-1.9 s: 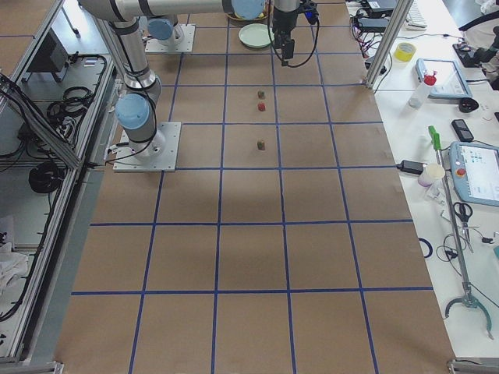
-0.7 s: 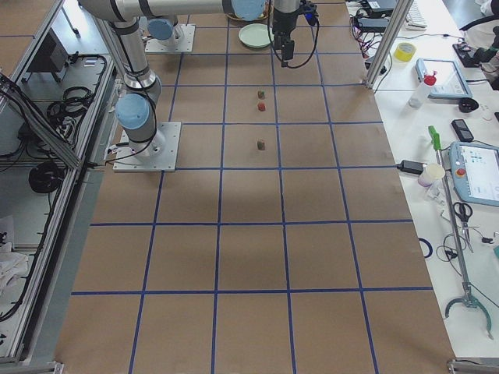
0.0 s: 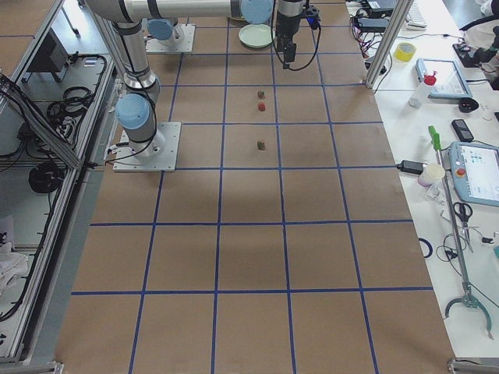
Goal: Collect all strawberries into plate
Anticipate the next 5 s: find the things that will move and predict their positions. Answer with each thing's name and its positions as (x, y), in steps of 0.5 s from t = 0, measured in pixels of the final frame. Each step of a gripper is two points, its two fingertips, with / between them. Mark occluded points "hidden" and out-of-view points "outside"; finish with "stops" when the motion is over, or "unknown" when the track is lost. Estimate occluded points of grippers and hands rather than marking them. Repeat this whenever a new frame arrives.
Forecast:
dark greenish strawberry: (261, 94) (261, 94) (261, 94) (261, 94) (261, 89) (262, 81) (260, 73) (254, 64) (253, 66) (253, 66) hidden
robot's right gripper: (281, 52)/(287, 68) (285, 54)/(288, 68) (268, 73)/(268, 86) (259, 85)/(257, 97) (258, 91)/(257, 96) (261, 85)/(260, 89) (256, 67)/(255, 71) (252, 61)/(251, 66) (258, 55)/(256, 68) (271, 67)/(270, 81) (268, 95)/(267, 108)

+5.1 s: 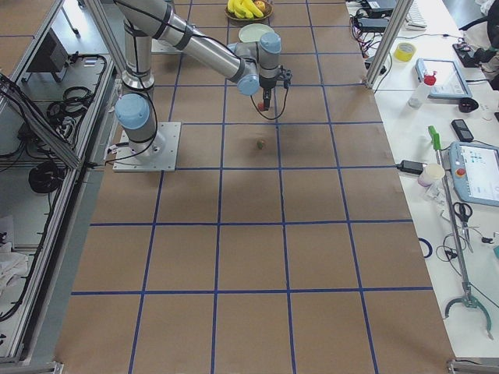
bright red strawberry: (261, 107) (261, 107) (262, 99) (259, 82) (258, 71) (262, 71) hidden hidden hidden (262, 71) hidden
dark red-green strawberry: (261, 145) (261, 145) (261, 145) (261, 145) (261, 145) (261, 145) (261, 145) (261, 145) (261, 145) (262, 140) (263, 131)
robot's right gripper: (266, 96)/(265, 110) (261, 99)/(260, 111) (262, 99)/(261, 104) (259, 76)/(257, 81) (257, 67)/(255, 72) (259, 63)/(257, 75) (270, 80)/(269, 94) (271, 111)/(272, 126) (263, 131)/(264, 146) (259, 138)/(260, 148) (261, 136)/(261, 142)

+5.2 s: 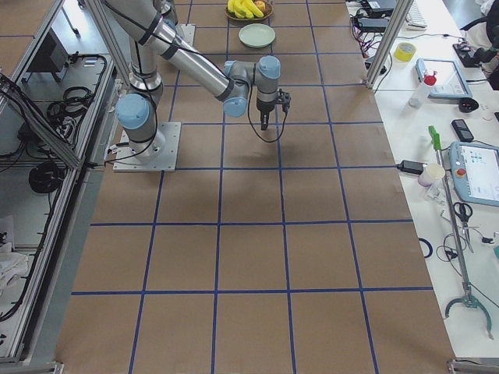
dark red-green strawberry: (264, 126) hidden hidden hidden (249, 70) stops
robot's left gripper: outside outside outside outside outside outside outside outside (258, 5)/(259, 13) (260, 23)/(260, 32) (266, 42)/(265, 50)
robot's right gripper: (264, 121)/(263, 127) (261, 83)/(260, 89) (252, 68)/(251, 74) (254, 60)/(251, 73) (266, 52)/(264, 68) (282, 53)/(280, 68) (286, 55)/(286, 71) (277, 44)/(277, 60) (275, 41)/(276, 56) (278, 40)/(279, 55) (280, 40)/(280, 55)

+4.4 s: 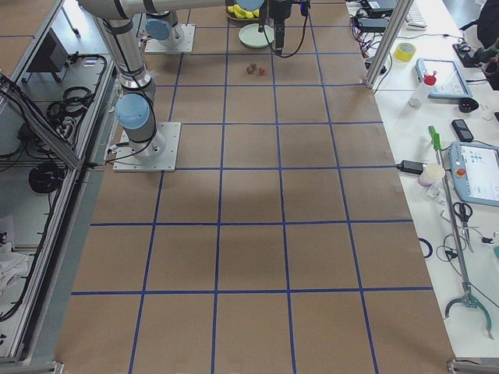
robot's left gripper: (259, 20)/(259, 28) (265, 38)/(264, 46) (272, 54)/(269, 62) (270, 62)/(268, 71) (265, 65)/(262, 73) (265, 66)/(262, 74) (266, 68)/(265, 71) (276, 52)/(274, 55) (275, 28)/(274, 32) (261, 24)/(261, 27) (259, 26)/(259, 29)

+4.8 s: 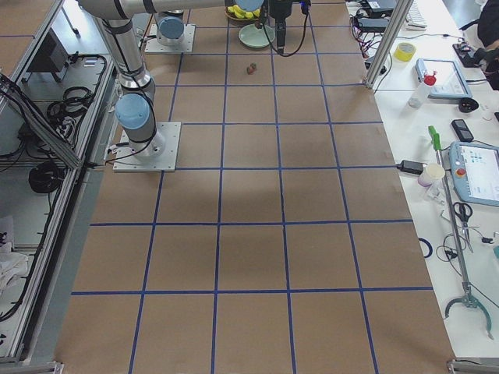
dark greenish strawberry: (253, 66) (253, 66) (253, 66) (253, 66) (253, 66) (253, 66) (253, 66) (254, 66) (260, 63) (265, 61) hidden
robot's left gripper: (258, 25)/(259, 28) (261, 26)/(263, 31) (265, 25)/(268, 33) (262, 40)/(265, 49) (255, 50)/(260, 59) (252, 56)/(258, 65) (250, 59)/(256, 68) (250, 62)/(256, 70) (253, 65)/(256, 69) (265, 56)/(268, 60) (274, 39)/(277, 43)

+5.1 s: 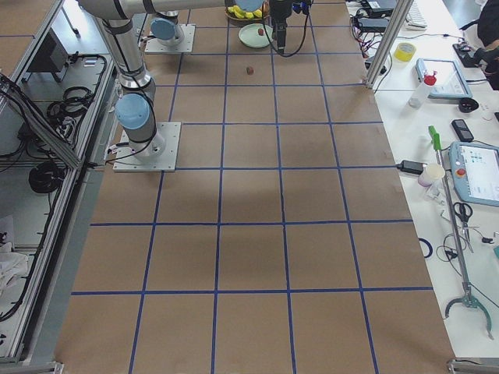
dark red-green strawberry: (249, 70) (249, 70) (249, 70) (249, 70) (249, 70) (249, 70) (249, 70) (253, 67) (259, 63) (263, 57) (262, 45)
robot's left gripper: (274, 38)/(277, 41) (264, 30)/(266, 33) (254, 26)/(259, 33) (258, 29)/(266, 36) (257, 48)/(266, 56) (252, 59)/(260, 67) (249, 63)/(258, 70) (247, 67)/(254, 74) (248, 70)/(251, 74) (262, 57)/(264, 60) (267, 37)/(269, 40)

